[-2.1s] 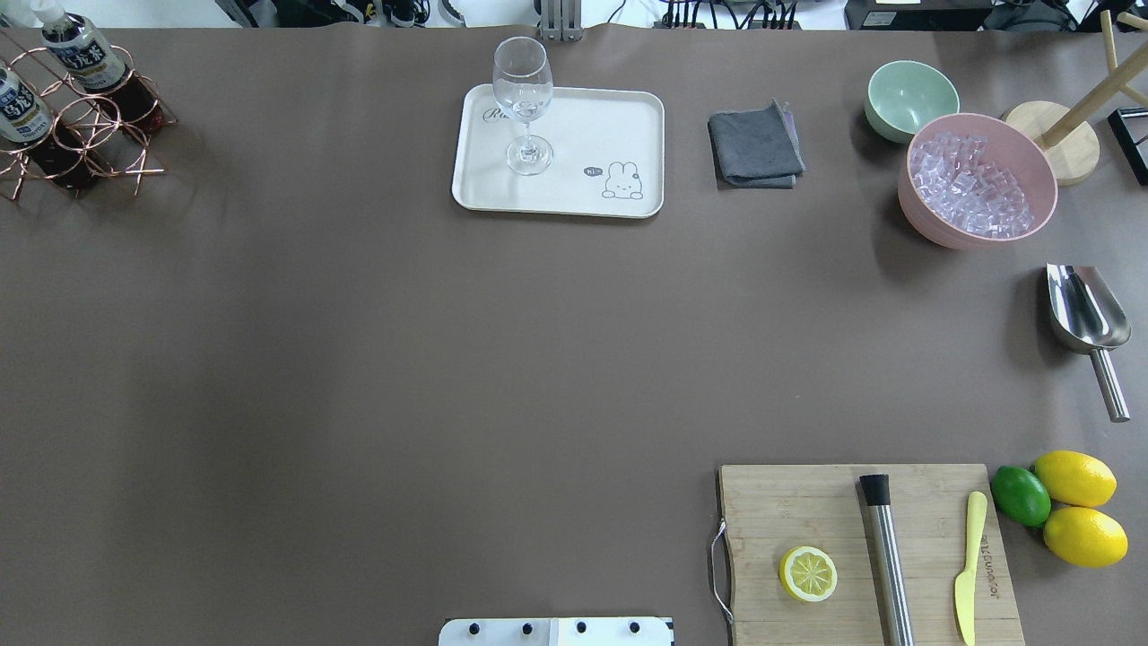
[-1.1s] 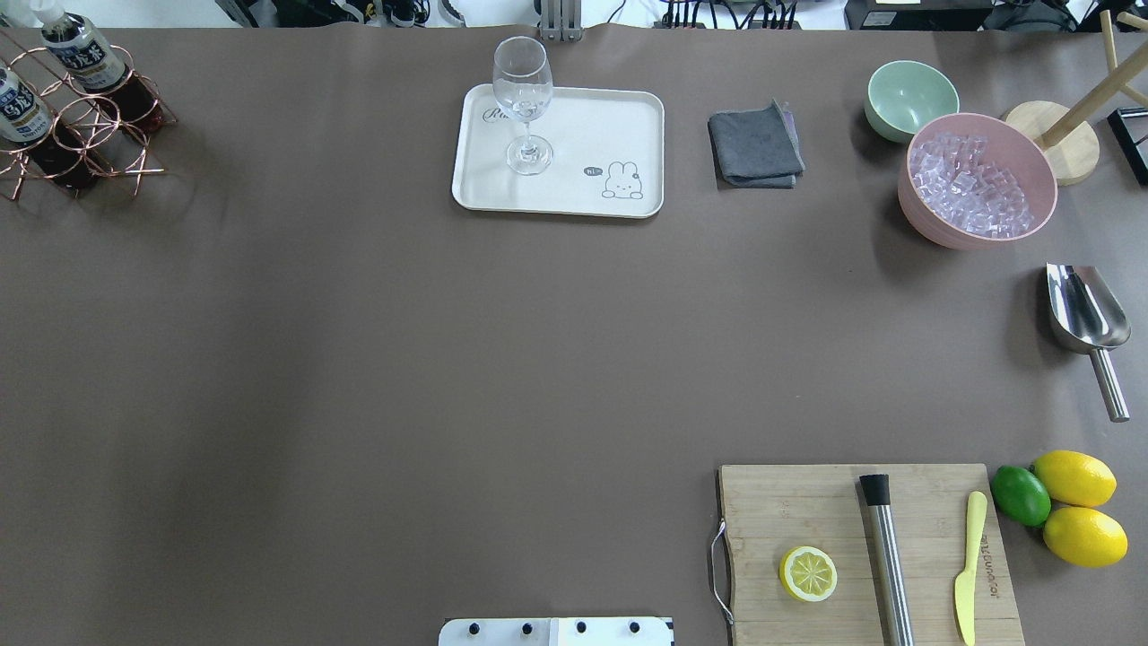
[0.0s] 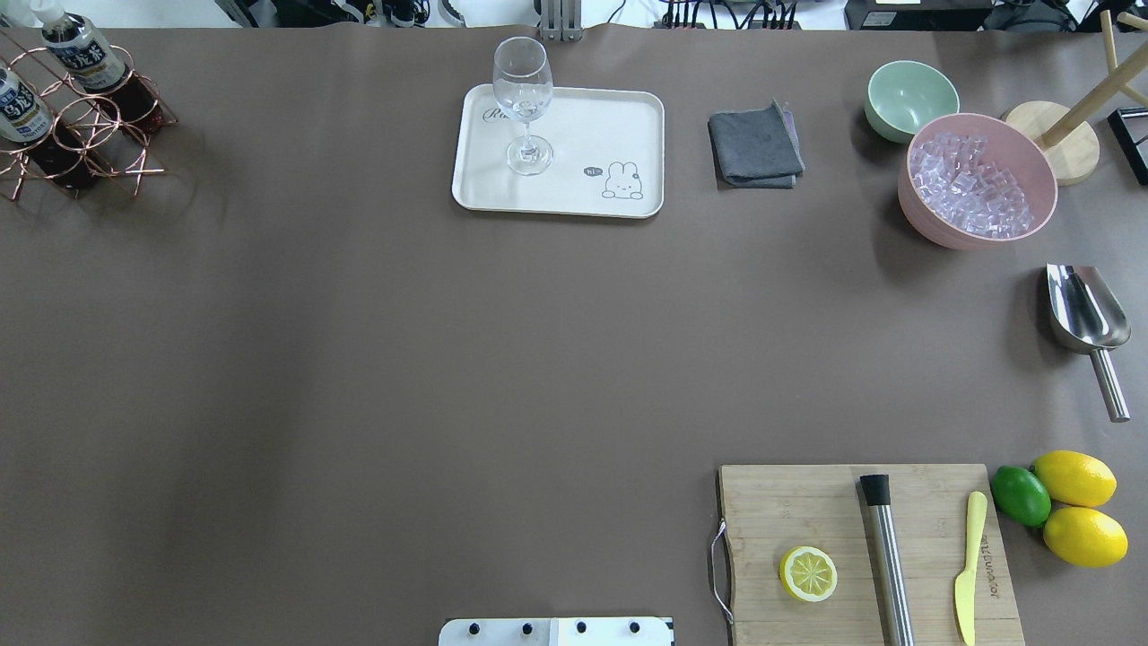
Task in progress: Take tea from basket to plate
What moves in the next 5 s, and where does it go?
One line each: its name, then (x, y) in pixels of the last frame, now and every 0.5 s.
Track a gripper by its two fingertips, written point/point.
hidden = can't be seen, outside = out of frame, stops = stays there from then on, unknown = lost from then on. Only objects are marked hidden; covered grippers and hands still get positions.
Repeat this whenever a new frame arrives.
copper wire basket: (65, 122) (65, 122) (65, 122) (65, 122) (65, 122) (65, 122) (65, 122) (65, 122) (65, 122) (74, 127) (142, 165)
tea bottle: (100, 74) (100, 74) (100, 74) (100, 74) (100, 74) (100, 74) (100, 74) (100, 74) (100, 74) (111, 77) (184, 101)
tea bottle: (32, 124) (32, 124) (32, 124) (32, 124) (32, 124) (32, 124) (32, 124) (32, 124) (32, 124) (44, 130) (123, 169)
robot's right gripper: outside outside (1065, 187)/(1109, 162) (902, 188)/(929, 145) (817, 186)/(831, 126) (792, 171)/(802, 99) (768, 185)/(778, 111) (763, 191)/(774, 113) (742, 219)/(750, 138) (750, 212)/(759, 132) (751, 210)/(761, 129)

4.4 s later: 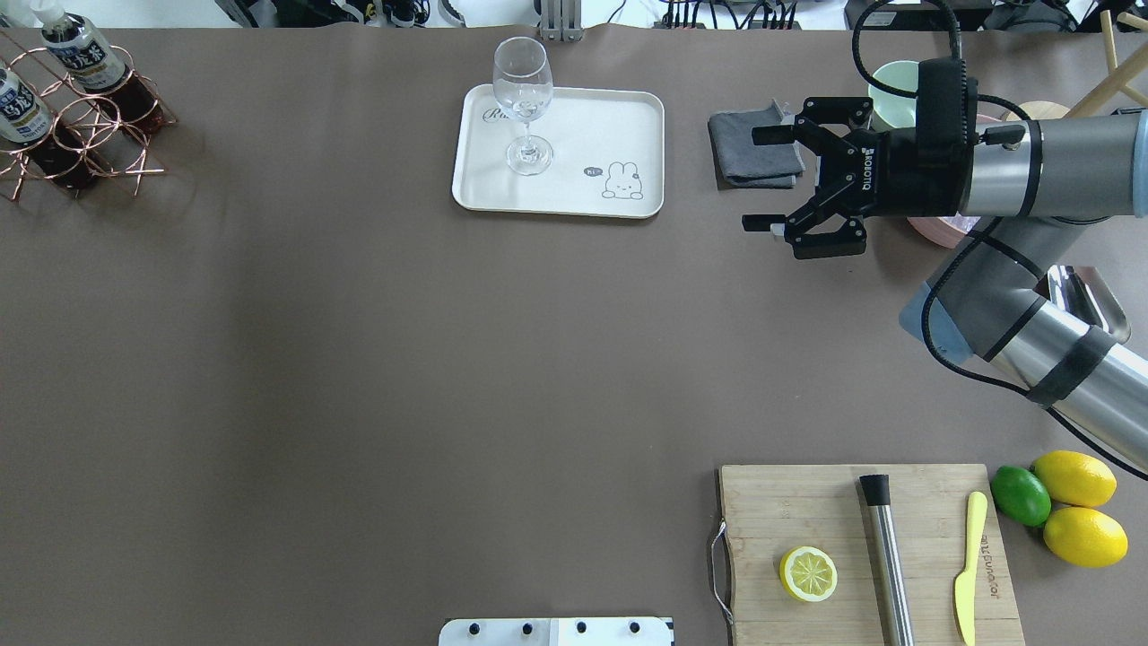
copper wire basket: (65, 122) (132, 160) (199, 197) (280, 228) (408, 245) (568, 340) (619, 361) (615, 363) (601, 368) (588, 373) (588, 373)
tea bottle: (100, 74) (174, 98) (247, 122) (331, 142) (457, 163) (627, 263) (679, 297) (677, 306) (668, 313) (660, 319) (660, 319)
tea bottle: (32, 124) (111, 163) (190, 203) (280, 236) (410, 259) (575, 351) (623, 377) (616, 382) (600, 388) (587, 393) (587, 393)
tea bottle: hidden hidden hidden (169, 204) (307, 217) (476, 303) hidden hidden hidden (515, 334) (515, 334)
robot's left gripper: outside outside outside (193, 96)/(181, 70) (498, 208)/(491, 183) (616, 261)/(610, 236) (622, 278)/(619, 253) (597, 286)/(595, 262) (589, 285)/(587, 261) stops
robot's right gripper: (749, 213)/(758, 134) (751, 210)/(760, 129) (752, 211)/(761, 130) (756, 214)/(765, 133) (834, 240)/(842, 159) (909, 266)/(918, 183) (899, 263)/(907, 180) (799, 260)/(805, 183) (713, 297)/(719, 225) (681, 321)/(688, 249) (657, 333)/(664, 261)

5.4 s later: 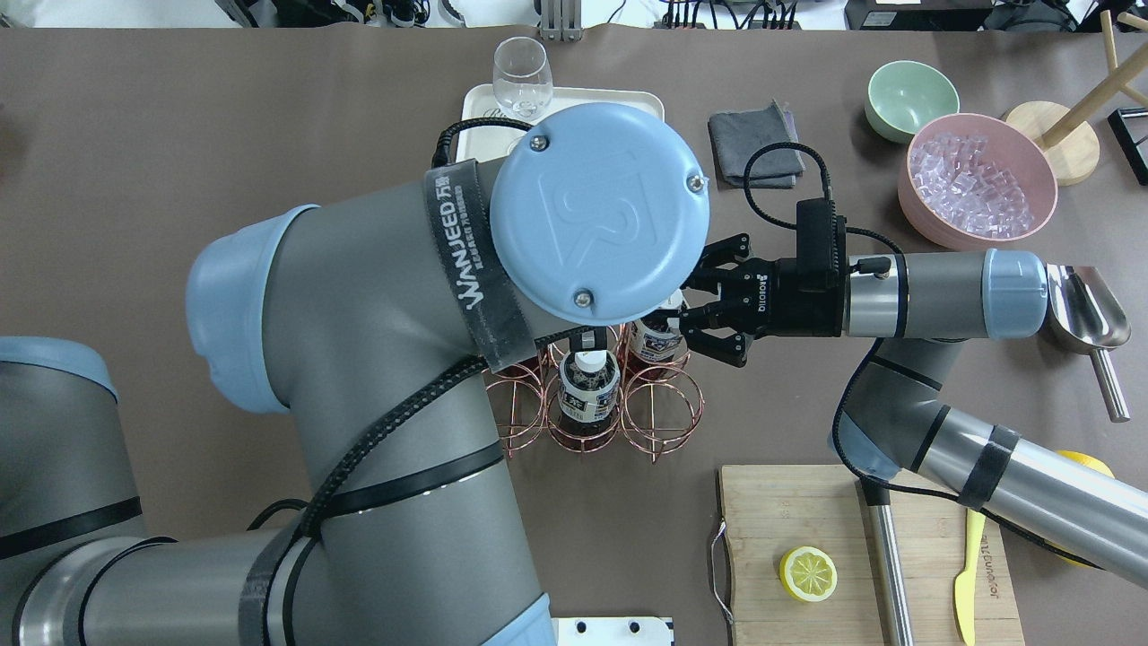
copper wire basket: (588, 373) (586, 372) (590, 365) (583, 325) (481, 267) (333, 201) (185, 135) (115, 94) (86, 75) stops
tea bottle: (660, 319) (660, 317) (670, 293) (718, 150) (713, 87) (681, 62) (650, 36) (630, 78) (621, 108) stops
tea bottle: (587, 393) (584, 392) (591, 383) (584, 346) (477, 285) (324, 212) (171, 139) (86, 89) (47, 68) stops
tea bottle: (515, 334) (514, 333) (516, 328) (511, 286) (407, 220) (257, 143) (107, 66) hidden hidden hidden hidden
robot's left gripper: (582, 286)/(581, 262) (582, 286)/(580, 262) (579, 279)/(578, 255) (559, 241)/(558, 215) (448, 184)/(448, 159) (187, 64)/(187, 41) outside outside outside outside outside
robot's right gripper: (643, 317)/(647, 282) (649, 297)/(653, 269) (668, 225)/(673, 194) (735, 38)/(745, 8) outside outside outside (602, 37)/(621, 24) (603, 54)/(622, 41) (604, 59)/(622, 46) (599, 67)/(640, 37)

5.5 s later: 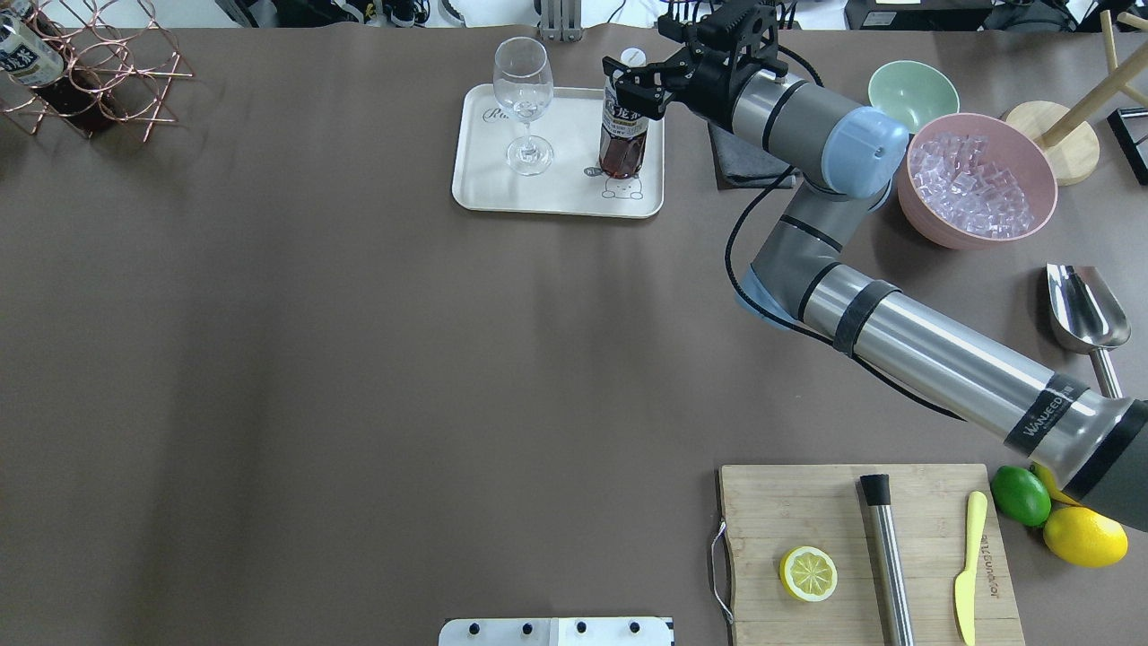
robot's right gripper: (611, 44)/(662, 5) (663, 19)/outside (764, 11)/outside (921, 153)/(969, 129) (1130, 315)/outside outside outside outside outside outside outside

